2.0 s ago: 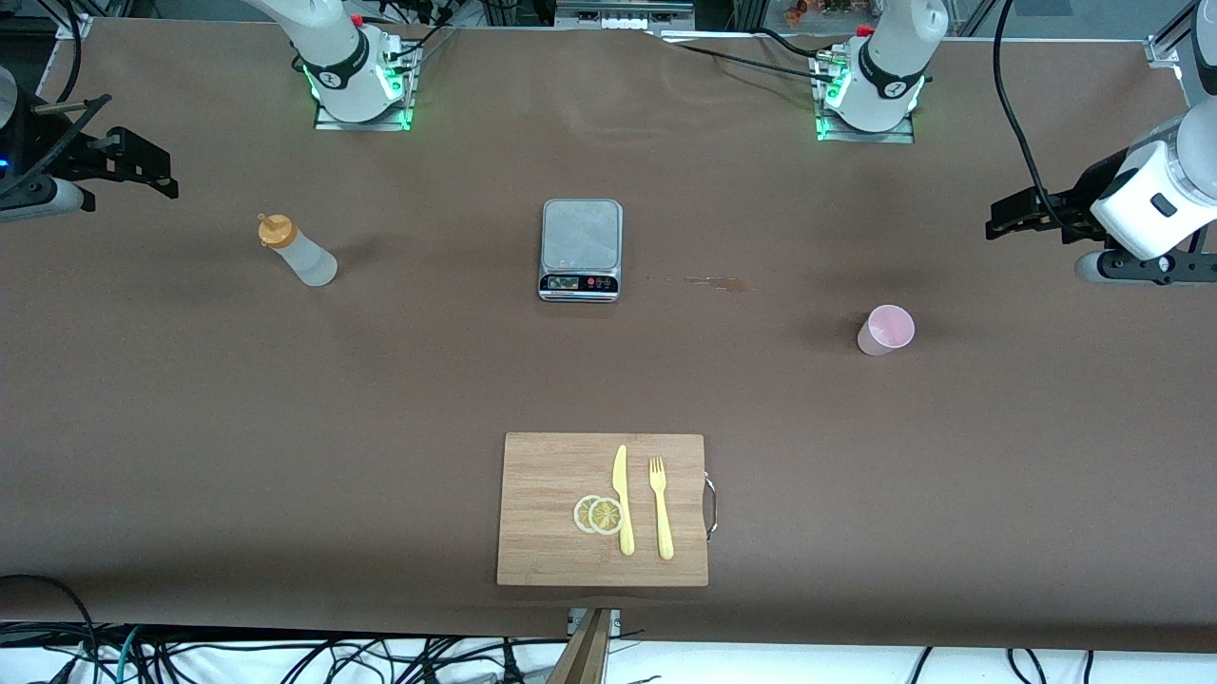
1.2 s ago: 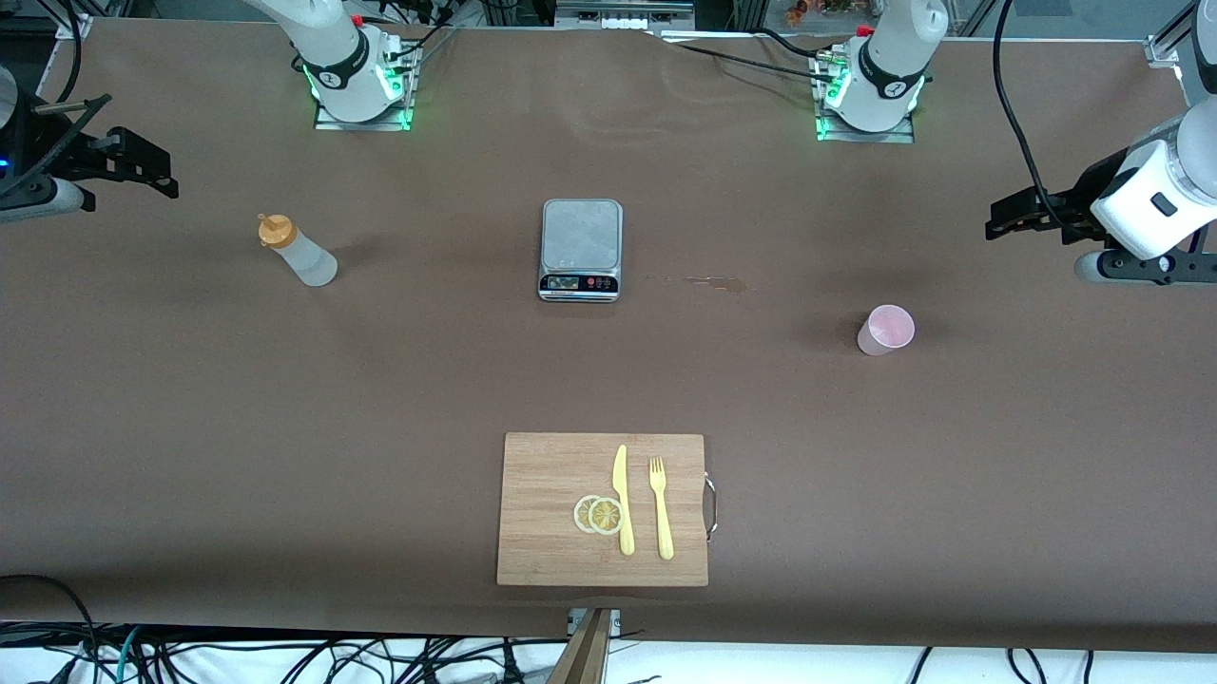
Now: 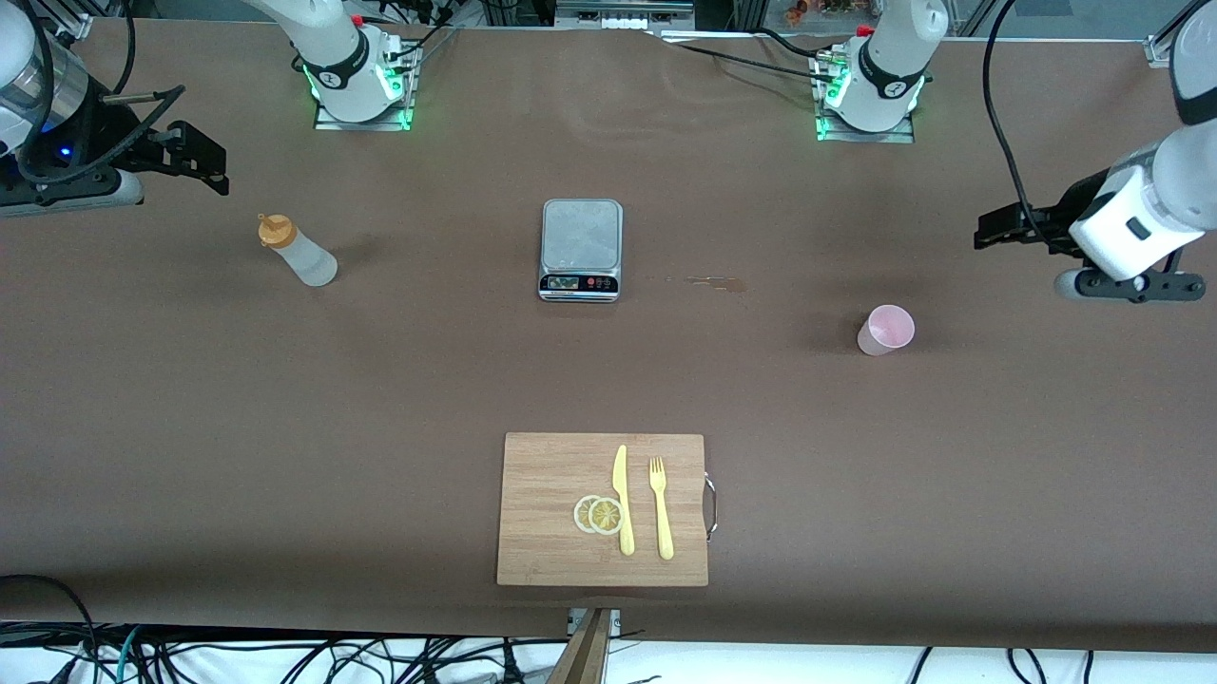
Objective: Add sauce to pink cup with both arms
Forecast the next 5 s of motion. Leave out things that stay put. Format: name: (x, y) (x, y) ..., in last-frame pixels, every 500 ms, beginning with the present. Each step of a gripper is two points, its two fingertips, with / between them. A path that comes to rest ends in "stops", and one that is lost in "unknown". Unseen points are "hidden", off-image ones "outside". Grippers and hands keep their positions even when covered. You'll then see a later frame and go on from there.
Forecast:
pink cup: (886, 331) (886, 331) (886, 331) (886, 331) (886, 331) (887, 331) (891, 332) (812, 312) (716, 286) (633, 263) (602, 245)
robot's left gripper: (978, 242)/(1046, 246) (939, 297)/(1000, 299) (912, 327)/(968, 331) (897, 330)/(948, 335) (897, 326)/(946, 331) (898, 326)/(931, 329) (911, 330)/(914, 330) (880, 339)/(882, 339) (742, 297)/(744, 297) (644, 254)/(646, 254) (612, 240)/(614, 241)
robot's right gripper: (143, 197)/(221, 189) (139, 196)/(218, 188) (138, 196)/(217, 188) (138, 195)/(216, 188) (137, 195)/(216, 188) (138, 194)/(216, 187) (170, 211)/(242, 204) (198, 229)/(267, 222) (160, 229)/(218, 195) (151, 251)/(177, 194) (196, 282)/(194, 223)

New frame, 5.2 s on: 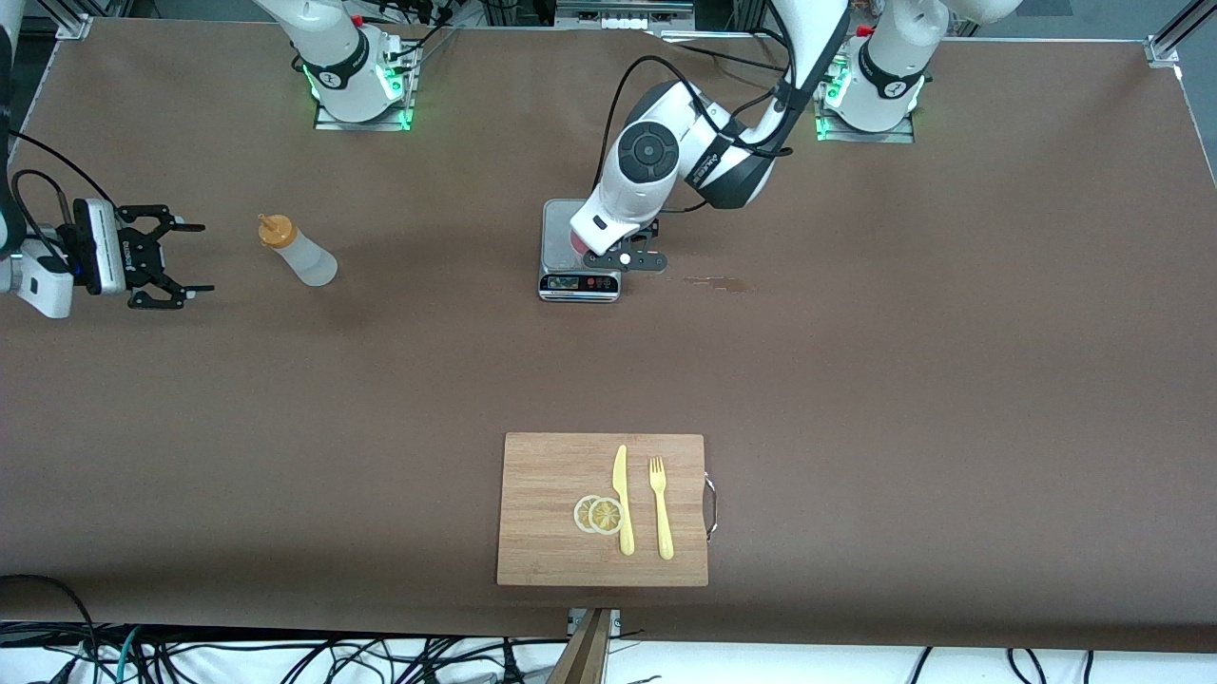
sauce bottle with orange cap: (300, 253) (300, 253) (300, 253) (300, 253) (302, 255) (306, 258) (336, 258) (365, 257) (402, 252) (449, 240) (481, 226)
robot's left gripper: (609, 238)/(611, 238) (588, 235)/(615, 237) (614, 243)/(673, 246) (813, 259)/(880, 264) (957, 261)/(1026, 268) (992, 237)/(1061, 246) (989, 237)/(1058, 246) (989, 242)/(1058, 251) stops
robot's right gripper: (210, 286)/(202, 230) (258, 276)/(242, 231) (290, 272)/(274, 228) (306, 262)/(292, 218) (319, 257)/(309, 224) (330, 252)/(327, 241) (331, 282)/(327, 272) (379, 284)/(374, 271) (429, 266)/(427, 253) (478, 250)/(478, 237) (489, 240)/(491, 228)

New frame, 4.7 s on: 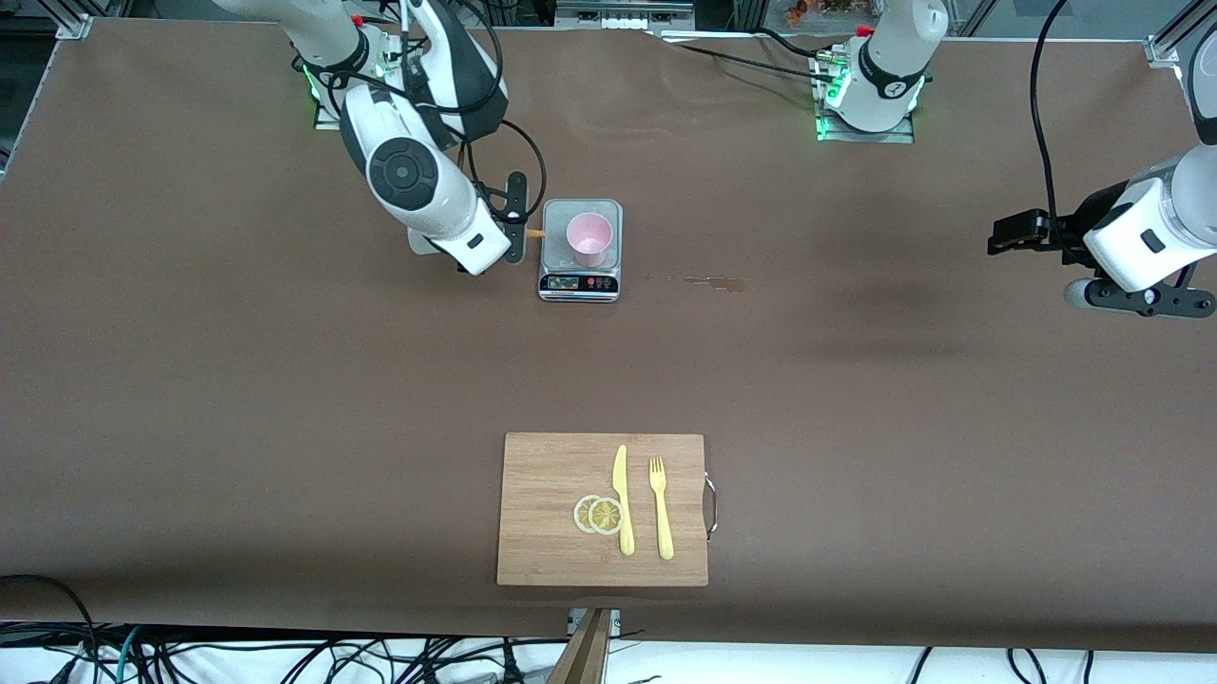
sauce bottle with orange cap: (468, 236) (489, 219) (505, 207) (512, 199) (515, 196) (510, 198) (479, 208) (440, 235) (405, 268) (369, 300) (336, 346)
robot's right gripper: (483, 246)/(483, 233) (500, 233)/(502, 221) (509, 226)/(512, 214) (513, 217)/(515, 206) (512, 213)/(514, 202) (511, 214)/(513, 204) (487, 229)/(489, 218) (447, 238)/(447, 225) (395, 273)/(393, 260) (394, 309)/(391, 297) (367, 343)/(364, 332)

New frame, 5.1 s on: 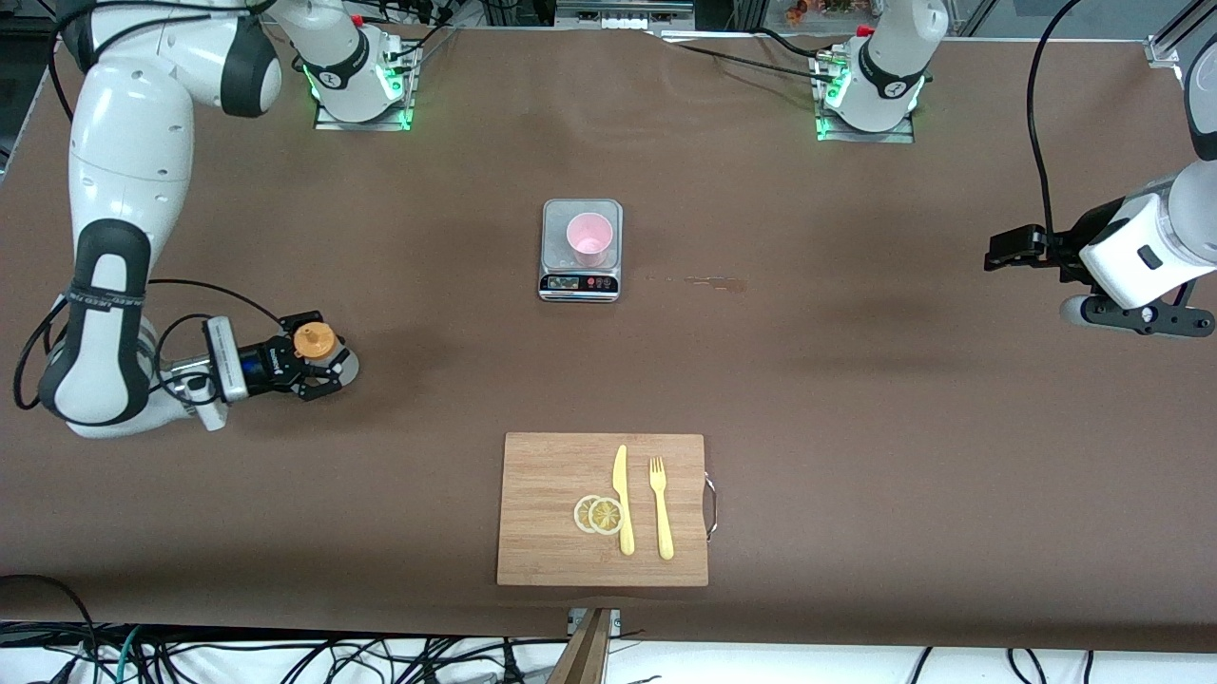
sauce bottle with orange cap: (329, 355) (325, 355) (324, 344) (323, 333) stops
robot's right gripper: (359, 348)/(356, 337) (354, 347)/(350, 334) (347, 354)/(335, 316) (326, 344)/(308, 298) (282, 339)/(262, 293) (207, 332)/(185, 276) (141, 296)/(145, 229) (127, 254)/(161, 195) (132, 223)/(188, 179) (138, 215)/(214, 189) (119, 232)/(196, 215)

